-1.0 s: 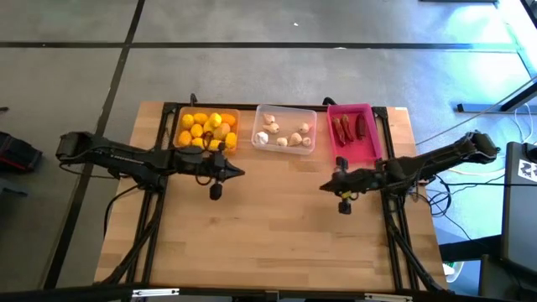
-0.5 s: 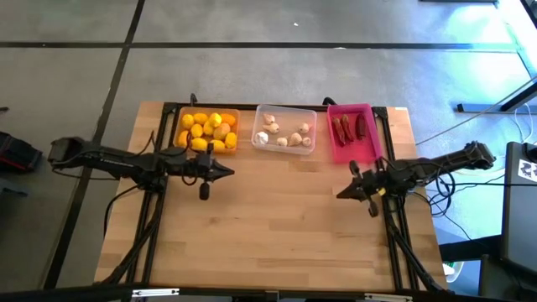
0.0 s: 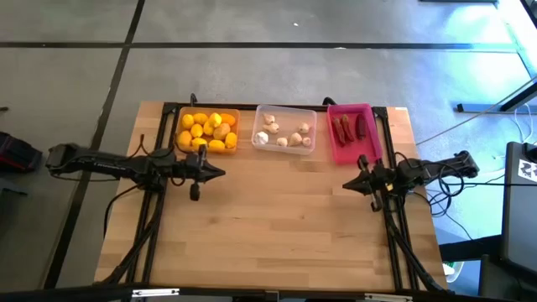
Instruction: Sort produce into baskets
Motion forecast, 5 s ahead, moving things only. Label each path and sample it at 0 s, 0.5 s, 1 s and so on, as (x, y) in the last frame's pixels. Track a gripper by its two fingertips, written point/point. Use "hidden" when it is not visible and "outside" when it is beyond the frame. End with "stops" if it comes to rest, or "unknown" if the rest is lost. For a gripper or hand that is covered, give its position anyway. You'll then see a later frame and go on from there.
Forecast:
robot's left gripper: (226, 174)/(226, 174) (218, 173)/(218, 173) (215, 172)/(215, 172) (215, 164)/(216, 164) (215, 171)/(215, 171) stops

